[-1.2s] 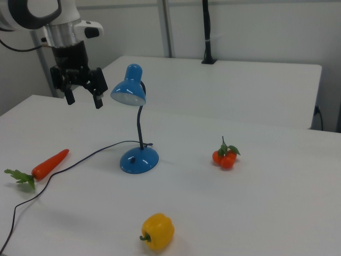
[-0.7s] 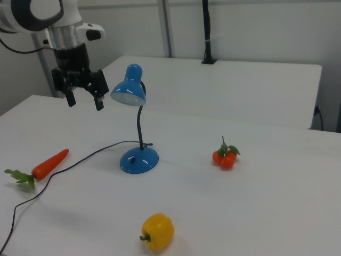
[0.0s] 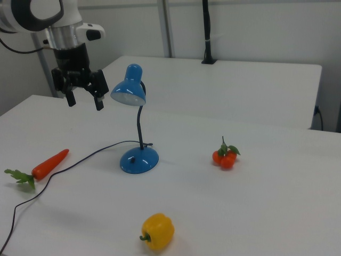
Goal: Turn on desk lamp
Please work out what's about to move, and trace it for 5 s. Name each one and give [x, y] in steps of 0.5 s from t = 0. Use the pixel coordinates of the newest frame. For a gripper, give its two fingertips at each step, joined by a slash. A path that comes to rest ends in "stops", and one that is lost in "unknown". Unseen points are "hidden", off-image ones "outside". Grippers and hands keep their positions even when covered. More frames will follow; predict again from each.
black two-finger gripper: [72, 105]/[100, 109] [72, 105]/[100, 109] [72, 105]/[100, 109] [79, 110]/[100, 113] [90, 118]/[99, 119] [101, 134]/[104, 134] [112, 154]/[115, 154] [121, 161]/[124, 161] [130, 161]/[133, 161] stops

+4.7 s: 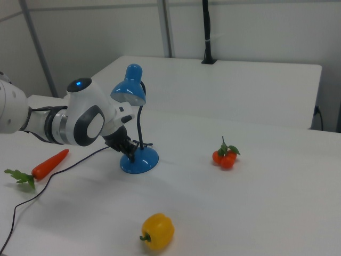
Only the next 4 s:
black two-finger gripper: [131, 162]/[134, 161] [131, 162]/[134, 161] [132, 162]/[134, 161] [132, 161]/[135, 160] [133, 160]/[135, 159] [117, 145]/[120, 144] [101, 129]/[104, 129] [86, 114]/[89, 113] [79, 109]/[99, 111]

